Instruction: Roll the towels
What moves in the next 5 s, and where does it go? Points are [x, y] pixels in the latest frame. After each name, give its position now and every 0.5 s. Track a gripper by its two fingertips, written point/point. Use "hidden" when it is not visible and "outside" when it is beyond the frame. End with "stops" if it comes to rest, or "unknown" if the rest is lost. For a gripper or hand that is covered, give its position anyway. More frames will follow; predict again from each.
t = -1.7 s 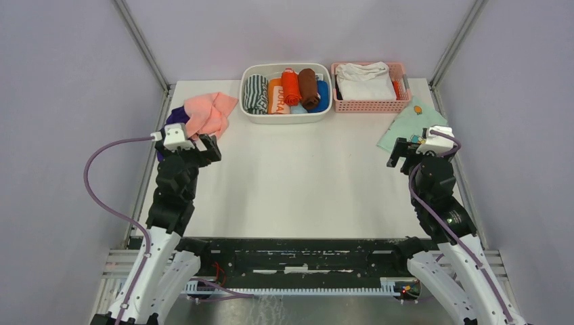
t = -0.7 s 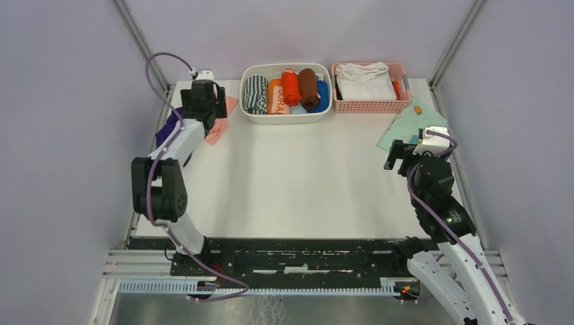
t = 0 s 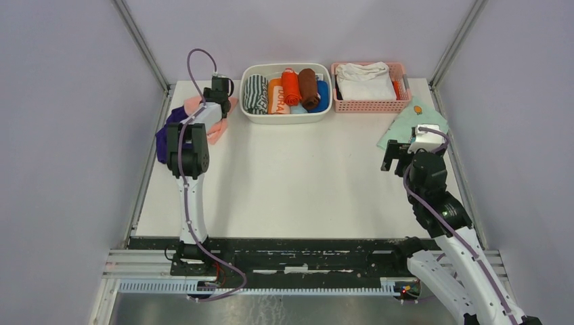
pink panda towel: [210, 114] [224, 114] [237, 115] [269, 138] [301, 161] [309, 167] stops
robot's left gripper: [203, 111]/[211, 113] [202, 104]/[202, 104] [238, 75]/[238, 75] [280, 114]/[280, 114] [260, 156]/[275, 158] [282, 185]/[295, 189] [294, 185]/[303, 188] [275, 188]/[284, 191] [275, 187]/[284, 189] [275, 186]/[284, 188] [273, 181]/[284, 182]
robot's right gripper: [388, 149]/[418, 151] [385, 151]/[414, 151] [375, 152]/[404, 150] [365, 150]/[392, 146] [342, 163]/[364, 157] [333, 167]/[354, 160] [326, 169]/[344, 164] [313, 167]/[326, 163] [310, 175]/[319, 170] [314, 176]/[318, 173] [325, 158]/[325, 158]

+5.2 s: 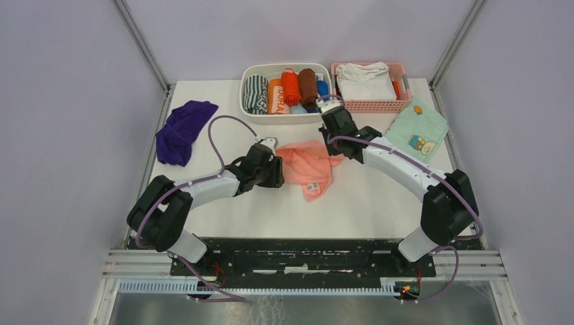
pink panda towel: [309, 166] [316, 166] [324, 165] [327, 165] [324, 163] [315, 149] [305, 151] [299, 165] [300, 166] [299, 168] [296, 171]
robot's left gripper: [273, 179]/[283, 180] [271, 175]/[281, 175] [266, 170]/[275, 170] [280, 162]/[293, 162] [295, 159]/[295, 159] [255, 109]/[255, 109] [222, 172]/[238, 167] [238, 169]/[255, 163] [253, 178]/[264, 175] [238, 179]/[246, 175] [234, 183]/[242, 178]
robot's right gripper: [333, 146]/[333, 146] [355, 142]/[355, 142] [364, 139]/[364, 139] [360, 144]/[360, 144] [361, 142]/[361, 142] [375, 120]/[375, 120] [356, 161]/[356, 161] [354, 179]/[354, 179] [363, 184]/[363, 184] [366, 186]/[366, 186] [357, 189]/[364, 190]

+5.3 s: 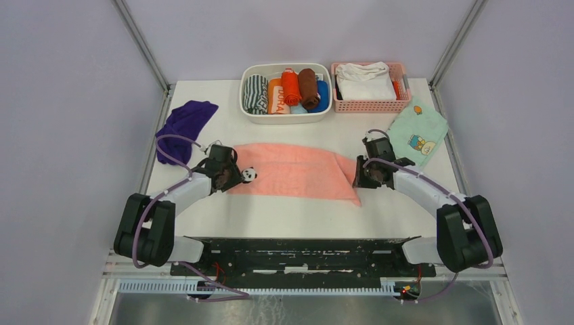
pink panda towel: [296, 171] [296, 168] [297, 166] [297, 164] [297, 164] [297, 164] [297, 164] [297, 164] [298, 158] [299, 165] [300, 178]
robot's left gripper: [233, 184]/[242, 179] [233, 183]/[242, 178] [228, 175]/[240, 169] [218, 184]/[233, 176] [219, 187]/[234, 179] [219, 189]/[234, 181] [224, 190]/[234, 185] [227, 190]/[233, 188] [226, 179]/[226, 179] [202, 141]/[202, 141] [214, 147]/[214, 147]
robot's right gripper: [354, 184]/[358, 185] [356, 164]/[358, 164] [363, 155]/[369, 156] [366, 175]/[373, 176] [362, 181]/[368, 182] [363, 180]/[363, 180] [363, 181]/[363, 181] [363, 180]/[363, 180] [365, 175]/[365, 175] [384, 144]/[384, 144] [377, 147]/[377, 147]

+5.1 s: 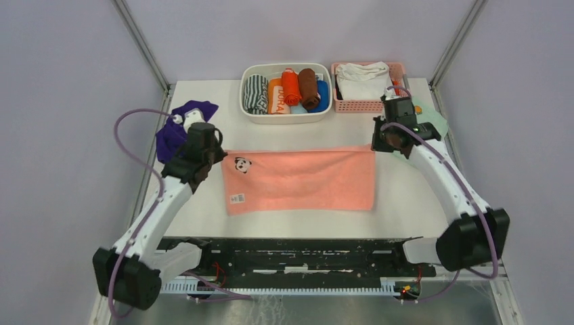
robot's left gripper: [218, 149]/[218, 149] [229, 135]/[229, 135] [228, 165]/[228, 165] [231, 184]/[231, 184] [230, 180]/[230, 180] [230, 179]/[230, 179] [227, 187]/[233, 185] [235, 157]/[242, 154] [239, 170]/[243, 168] [232, 170]/[244, 164] [214, 162]/[234, 156]
robot's right gripper: [374, 146]/[374, 146] [369, 137]/[369, 137] [374, 164]/[374, 164] [370, 183]/[370, 183] [370, 184]/[370, 184] [372, 185]/[372, 185] [369, 191]/[374, 192] [367, 168]/[372, 169] [370, 167]/[373, 168] [370, 165]/[377, 167] [365, 176]/[374, 177]

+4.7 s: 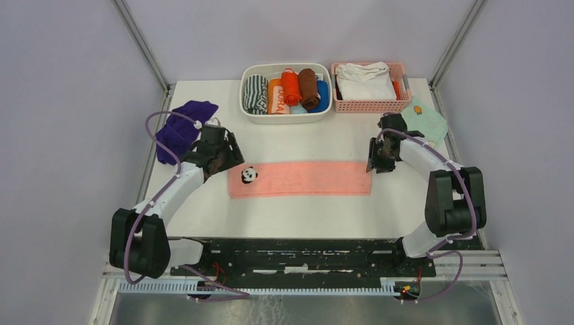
pink panda towel: [300, 179] [300, 179] [323, 179] [320, 178] [311, 178] [305, 179] [303, 179] stops
robot's left gripper: [225, 165]/[241, 159] [212, 162]/[233, 156] [214, 163]/[235, 157] [231, 172]/[249, 166] [250, 182]/[263, 175] [265, 184]/[269, 183] [266, 184]/[270, 183] [267, 184]/[270, 183] [267, 185]/[270, 183] [248, 185]/[258, 181] [277, 170]/[284, 168]
robot's right gripper: [368, 170]/[376, 171] [364, 179]/[373, 180] [386, 178]/[386, 178] [374, 162]/[374, 162] [319, 163]/[319, 163] [292, 169]/[292, 169] [280, 175]/[280, 175] [274, 176]/[274, 176] [269, 179]/[271, 179] [287, 165]/[294, 164] [321, 178]/[327, 180]

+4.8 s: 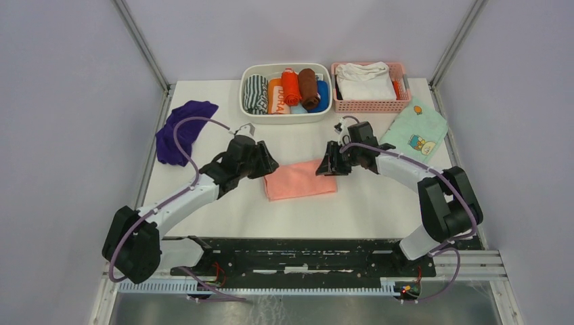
pink panda towel: [300, 180] [297, 179] [295, 179] [293, 179] [291, 177] [289, 177] [289, 176] [287, 171] [285, 167] stops
robot's left gripper: [267, 168]/[277, 165] [269, 185]/[273, 184] [267, 173]/[275, 169] [263, 174]/[267, 171] [271, 152]/[278, 148] [261, 143]/[276, 139] [277, 171]/[291, 172] [274, 166]/[289, 166] [294, 177]/[306, 182] [297, 190]/[307, 196] [296, 190]/[307, 197]
robot's right gripper: [317, 172]/[324, 173] [325, 179]/[330, 182] [317, 157]/[322, 160] [314, 160]/[318, 164] [315, 173]/[319, 175] [316, 173]/[323, 173] [315, 182]/[319, 182] [311, 169]/[316, 169] [311, 170]/[315, 169] [308, 179]/[311, 178] [313, 171]/[318, 170]

